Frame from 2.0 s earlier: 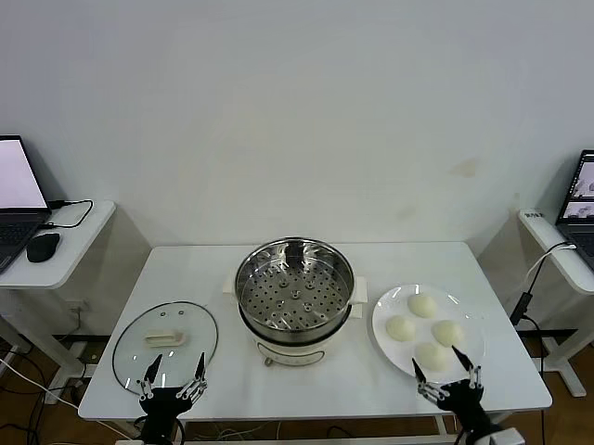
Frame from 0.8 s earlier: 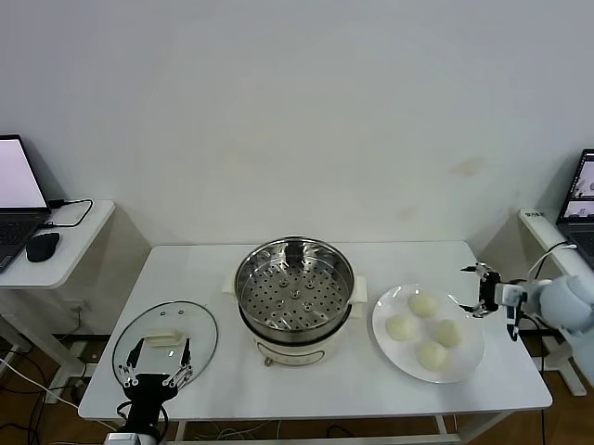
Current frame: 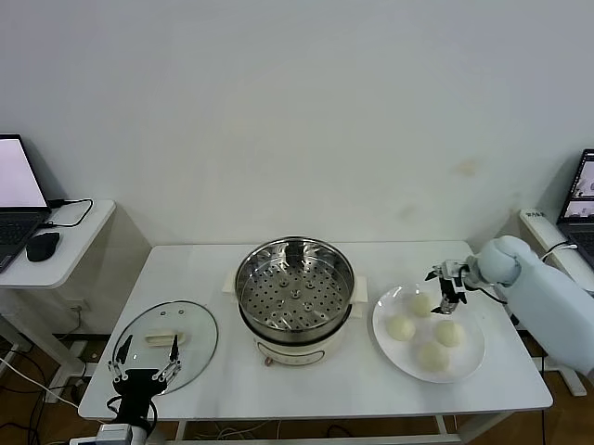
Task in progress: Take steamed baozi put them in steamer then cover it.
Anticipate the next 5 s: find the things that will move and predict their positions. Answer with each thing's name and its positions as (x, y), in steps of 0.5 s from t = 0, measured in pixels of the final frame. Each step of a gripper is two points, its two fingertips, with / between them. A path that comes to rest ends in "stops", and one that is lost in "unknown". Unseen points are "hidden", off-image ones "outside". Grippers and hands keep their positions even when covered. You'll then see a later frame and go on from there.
white baozi: (422, 305) (422, 305) (422, 305) (416, 290) (405, 265) (395, 240) (334, 239) (297, 256) (295, 266) (297, 271) (297, 271)
left gripper: (132, 335)/(176, 334) (129, 332)/(173, 332) (127, 331)/(172, 331) (126, 329)/(171, 329) (124, 325)/(170, 325) (122, 321)/(168, 321) (116, 321)/(161, 320) (109, 322)/(155, 321) (108, 321)/(154, 320) (106, 320)/(153, 319) (102, 317)/(149, 315)
right gripper: (431, 311)/(425, 280) (430, 318)/(424, 288) (428, 317)/(423, 291) (421, 301)/(417, 277) (411, 276)/(407, 252) (400, 252)/(397, 228) (342, 247)/(331, 226) (310, 262)/(293, 244) (310, 268)/(288, 254) (319, 266)/(287, 250) (346, 260)/(317, 234)

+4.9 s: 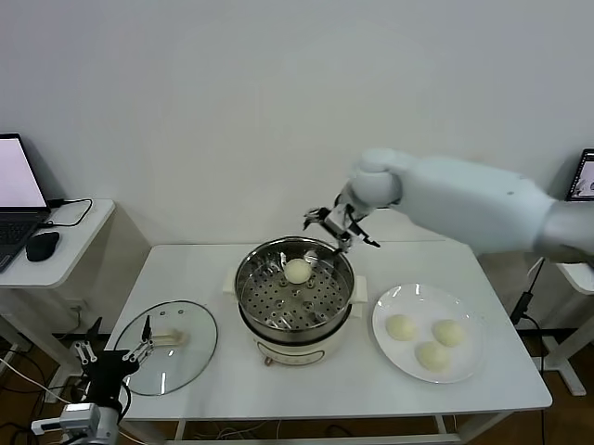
white baozi: (400, 327) (400, 327) (400, 327) (400, 327) (400, 327) (400, 327) (401, 321) (408, 291) (355, 243) (288, 268) (265, 287)
right gripper: (335, 253)/(303, 229) (390, 288)/(369, 255) (426, 319)/(412, 283) (430, 339)/(417, 304) (418, 342)/(407, 310) (406, 341)/(396, 312) (405, 333)/(398, 307) (412, 303)/(406, 277) (356, 258)/(351, 228) (293, 281)/(285, 256) (270, 301)/(254, 279)

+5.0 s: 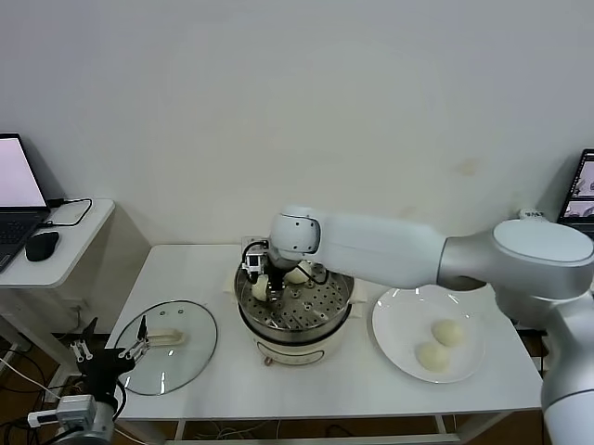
white baozi: (432, 356) (432, 356) (432, 356) (432, 356) (432, 356) (432, 356) (432, 356) (432, 356) (416, 336) (390, 302) (363, 268)
left gripper: (97, 317)/(145, 315) (97, 315)/(145, 313) (106, 312)/(153, 311) (113, 316)/(159, 315) (113, 321)/(158, 321) (111, 325)/(156, 323) (110, 326)/(156, 324) (110, 326)/(156, 324) (109, 324)/(155, 323) (107, 323)/(153, 322) (106, 321)/(152, 320)
right gripper: (270, 301)/(254, 279) (272, 298)/(252, 272) (346, 287)/(331, 253) (417, 312)/(401, 275) (449, 352)/(434, 315) (450, 367)/(435, 331) (446, 373)/(432, 338) (440, 371)/(429, 341) (422, 349)/(412, 322) (396, 315)/(386, 288) (370, 281)/(360, 254)

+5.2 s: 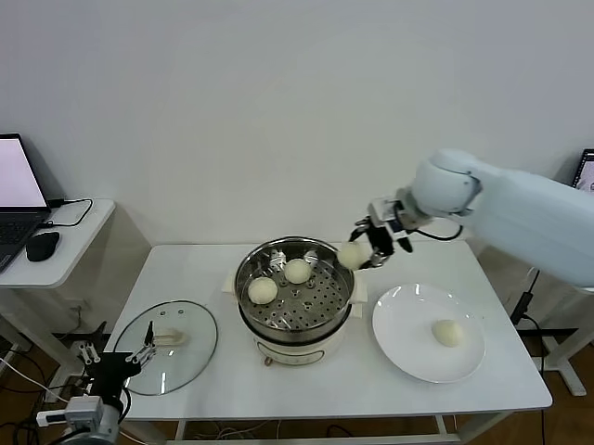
white baozi: (353, 255) (321, 275) (300, 295) (289, 310) (291, 318) stops
left gripper: (105, 321)/(151, 320) (99, 319)/(145, 318) (95, 319)/(142, 317) (93, 319)/(140, 317) (94, 320)/(141, 317) (95, 313)/(142, 312) (105, 310)/(151, 310) (108, 311)/(154, 311) stops
right gripper: (360, 267)/(350, 240) (334, 284)/(315, 262) (316, 300)/(290, 283) (307, 313)/(275, 299) (313, 321)/(273, 306) (326, 295)/(286, 274) (386, 281)/(363, 248) (441, 318)/(426, 282) (454, 337)/(442, 302) (460, 345)/(449, 311) (456, 346)/(447, 315)

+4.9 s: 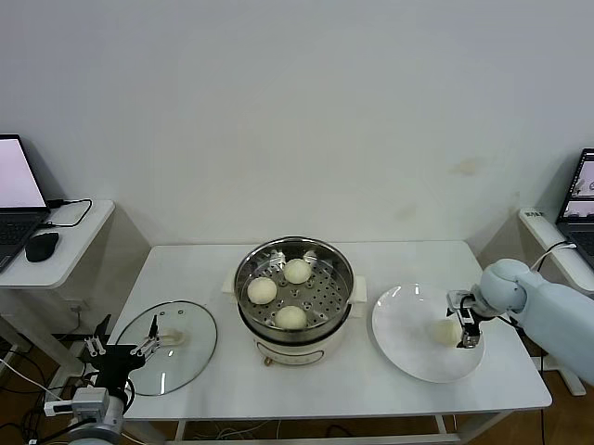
white baozi: (447, 333) (447, 333) (438, 306) (429, 279) (354, 257) (317, 276) (318, 286) stops
left gripper: (110, 314)/(156, 314) (112, 315)/(158, 315) (113, 311)/(159, 311) (114, 306)/(160, 307) (105, 305)/(152, 305) (99, 302)/(147, 301) (99, 302)/(148, 300) (101, 302)/(148, 300) (104, 304)/(150, 303) (110, 312)/(157, 311) (116, 320)/(151, 328)
right gripper: (457, 347)/(447, 314) (454, 344)/(446, 319) (443, 317)/(437, 293) (432, 289)/(428, 267) (360, 266)/(355, 243) (321, 286)/(316, 261) (322, 296)/(313, 274) (325, 294)/(314, 265) (327, 276)/(323, 237) (322, 266)/(331, 219) (368, 290)/(391, 259)

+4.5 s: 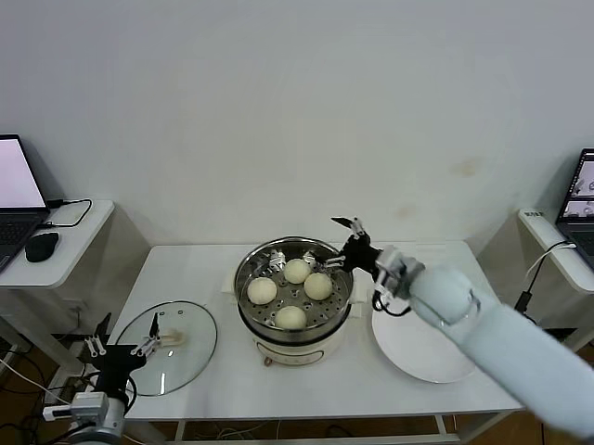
glass lid with cream handle: (165, 348) (165, 348) (165, 348) (165, 348) (165, 348) (165, 348) (163, 348) (157, 344) (136, 318) (161, 295) (207, 285)
left gripper: (110, 312)/(157, 311) (116, 320)/(151, 328) (121, 327)/(146, 345) (142, 329)/(155, 352) (156, 318)/(164, 340) (157, 307)/(163, 337) (158, 311)/(160, 336) (155, 311)/(153, 331) (131, 282)/(131, 306) (155, 255)/(153, 282) (201, 244)/(199, 270)
right gripper: (322, 266)/(331, 219) (368, 290)/(391, 259) (413, 313)/(450, 300) (435, 335)/(478, 330) (441, 350)/(485, 347) (440, 358)/(483, 353) (437, 360)/(480, 355) (433, 360)/(475, 354) (427, 360)/(469, 352) (418, 360)/(459, 351) (411, 361)/(452, 352)

